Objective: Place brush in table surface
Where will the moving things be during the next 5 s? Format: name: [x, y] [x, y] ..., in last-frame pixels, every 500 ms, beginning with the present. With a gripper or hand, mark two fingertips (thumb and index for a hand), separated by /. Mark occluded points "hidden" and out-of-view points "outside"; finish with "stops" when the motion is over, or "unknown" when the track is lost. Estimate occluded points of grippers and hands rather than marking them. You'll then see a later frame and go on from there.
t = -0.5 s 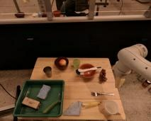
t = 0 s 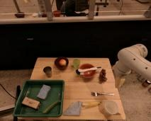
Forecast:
robot's right gripper: [118, 88]/[113, 71] [118, 88]/[113, 71] [118, 88]/[113, 71] [112, 87]/[110, 71] [110, 87]/[108, 70] [107, 87]/[106, 70] [101, 86]/[101, 70] [99, 86]/[100, 70] [97, 86]/[98, 70] [94, 86]/[96, 72] [92, 84]/[94, 78]

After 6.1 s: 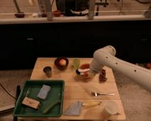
robot's right gripper: [89, 81]/[90, 70] [87, 78]/[87, 64] [87, 76]/[87, 62] [88, 75]/[87, 61] [87, 73]/[87, 60] [87, 75]/[87, 61] [87, 75]/[87, 61] [88, 76]/[87, 62] [89, 75]/[88, 63] [88, 71]/[88, 67] [88, 67]/[88, 66]

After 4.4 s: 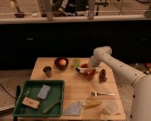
white dish brush with black bristles: [87, 69] [87, 71] [86, 74] [86, 76] [86, 78] [85, 80] [85, 82] [85, 83] [86, 84] [85, 86] [85, 87]
human hand: outside outside outside outside outside outside [55, 16]/[52, 14] [40, 12]/[37, 11] [26, 12]/[23, 12] [27, 13]/[24, 12] [27, 13]/[25, 12]
robot's right gripper: [88, 72]/[88, 66] [88, 67]/[88, 67] [88, 70]/[87, 69] [85, 78]/[85, 77] [83, 83]/[83, 82] [85, 83]/[85, 82] [85, 84]/[85, 83] [86, 85]/[86, 83] [86, 88]/[86, 82] [86, 92]/[85, 79] [86, 93]/[85, 79]

